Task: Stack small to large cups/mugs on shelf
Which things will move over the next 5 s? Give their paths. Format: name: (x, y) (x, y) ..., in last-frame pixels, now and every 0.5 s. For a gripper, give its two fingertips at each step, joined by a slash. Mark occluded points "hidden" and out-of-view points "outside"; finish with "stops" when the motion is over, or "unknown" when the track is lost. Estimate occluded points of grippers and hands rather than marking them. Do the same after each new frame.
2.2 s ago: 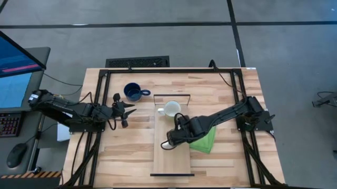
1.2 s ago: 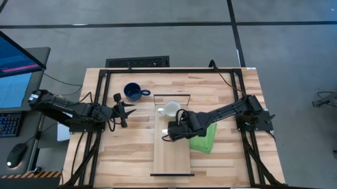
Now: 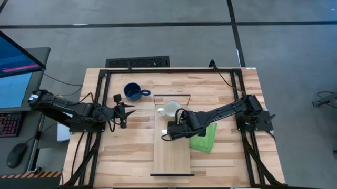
robot's right gripper: (183, 130)/(183, 130) (181, 130)/(182, 130) (181, 130)/(182, 130) (181, 130)/(182, 130) (179, 131)/(180, 131) (179, 131)/(180, 131) (180, 131)/(181, 131) (181, 132)/(183, 132) (179, 132)/(183, 132) (177, 131)/(183, 132) (178, 123)/(185, 123)

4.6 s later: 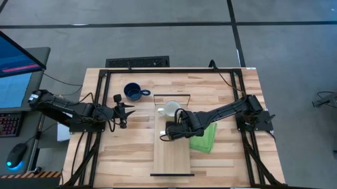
robot's left gripper: (135, 107)/(135, 110) (134, 107)/(135, 110) (136, 106)/(137, 109) (137, 104)/(138, 108) (138, 105)/(139, 108) (137, 102)/(138, 106) (137, 102)/(138, 106) (137, 102)/(138, 106) (137, 102)/(138, 106) (137, 102)/(138, 106) (129, 84)/(132, 86)
robot's right gripper: (177, 130)/(183, 130) (180, 120)/(187, 119) (184, 96)/(190, 92) (196, 72)/(203, 68) (209, 59)/(216, 54) (231, 46)/(239, 41) (218, 54)/(224, 48) (209, 66)/(213, 61) (221, 71)/(225, 67) (223, 77)/(228, 73) (223, 78)/(227, 74)

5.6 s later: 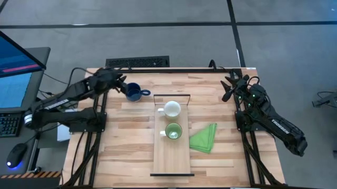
robot's left gripper: (123, 74)/(126, 76) (125, 78)/(131, 81) (123, 81)/(129, 85) (124, 81)/(130, 86) (127, 80)/(131, 86) (125, 82)/(129, 88) (126, 85)/(129, 89) (128, 87)/(129, 87) (129, 88)/(129, 88) (130, 91)/(130, 91) (128, 89)/(128, 89)

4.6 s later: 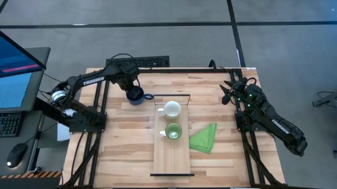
dark blue mug: (137, 96) (137, 98) (136, 108) (149, 131) (160, 148) (166, 152) (172, 157) (172, 160) (168, 162) (162, 159) (158, 155)
robot's left gripper: (130, 90)/(130, 90) (124, 90)/(124, 90) (128, 101)/(128, 101) (142, 122)/(142, 122) (152, 138)/(152, 138) (158, 145)/(158, 145) (164, 150)/(164, 150) (165, 152)/(165, 152) (162, 154)/(162, 154) (156, 150)/(156, 150) (153, 145)/(153, 145)

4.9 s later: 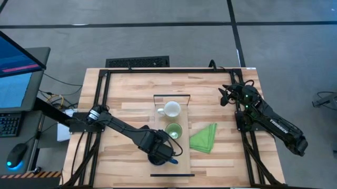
dark blue mug: (158, 155) (155, 155) (154, 154) (152, 151) (151, 150) (150, 150) (151, 150) (152, 150) (153, 150) (155, 152) (159, 153)
robot's left gripper: (154, 146)/(154, 146) (152, 144)/(152, 144) (155, 142)/(155, 142) (155, 139)/(155, 139) (157, 138)/(157, 138) (159, 141)/(159, 141) (162, 144)/(162, 144) (165, 148)/(165, 148) (166, 149)/(166, 149) (166, 152)/(166, 152) (170, 155)/(170, 155)

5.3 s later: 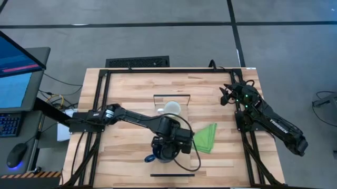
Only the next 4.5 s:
robot's left gripper: (173, 154)/(173, 154) (176, 155)/(176, 155) (173, 155)/(173, 155) (175, 155)/(173, 155) (176, 156)/(173, 155) (176, 150)/(174, 150) (172, 139)/(171, 142) (161, 131)/(161, 134) (154, 135)/(154, 138) (145, 138)/(145, 141)

